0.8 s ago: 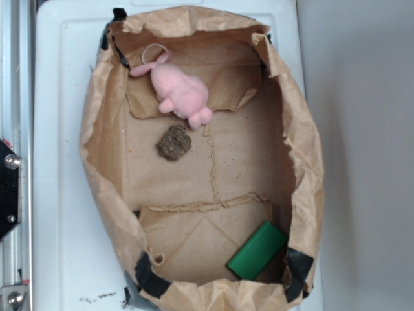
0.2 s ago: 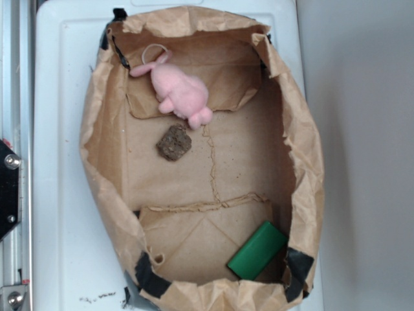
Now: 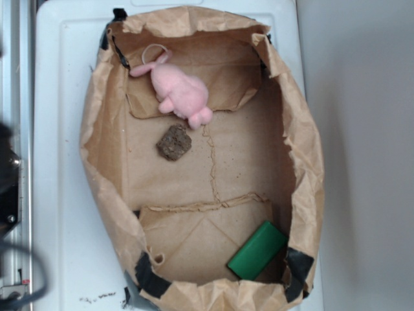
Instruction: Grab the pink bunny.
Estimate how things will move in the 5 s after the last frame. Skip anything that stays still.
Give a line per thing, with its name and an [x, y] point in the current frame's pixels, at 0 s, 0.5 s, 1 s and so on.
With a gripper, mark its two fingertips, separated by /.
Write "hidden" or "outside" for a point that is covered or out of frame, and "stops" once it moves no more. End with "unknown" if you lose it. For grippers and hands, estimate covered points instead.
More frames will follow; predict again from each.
black robot gripper: outside [128, 207]/[131, 100] [169, 187]/[173, 87] [186, 179]/[194, 85] [192, 171]/[208, 82] [181, 161]/[211, 79] [169, 150]/[213, 76] [158, 152]/[206, 82] [147, 155]/[198, 87] [142, 158]/[195, 91] [140, 159]/[194, 91]

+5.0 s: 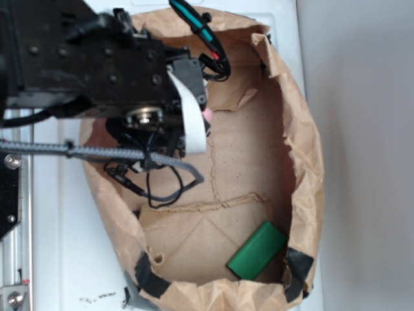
pink plush bunny: [178, 92] hidden [178, 89] [178, 89] [174, 89] [172, 89] [172, 89] [164, 87] [151, 82] [146, 91] [151, 115]
black robot gripper: [140, 159]/[194, 91] [157, 161]/[212, 96] [176, 152]/[231, 87] [182, 145]/[237, 83] [158, 126]/[221, 72] [151, 117]/[215, 68] [155, 116]/[212, 71] [156, 116]/[198, 71] [154, 116]/[180, 69] [168, 126]/[178, 74] [187, 152]/[192, 96]

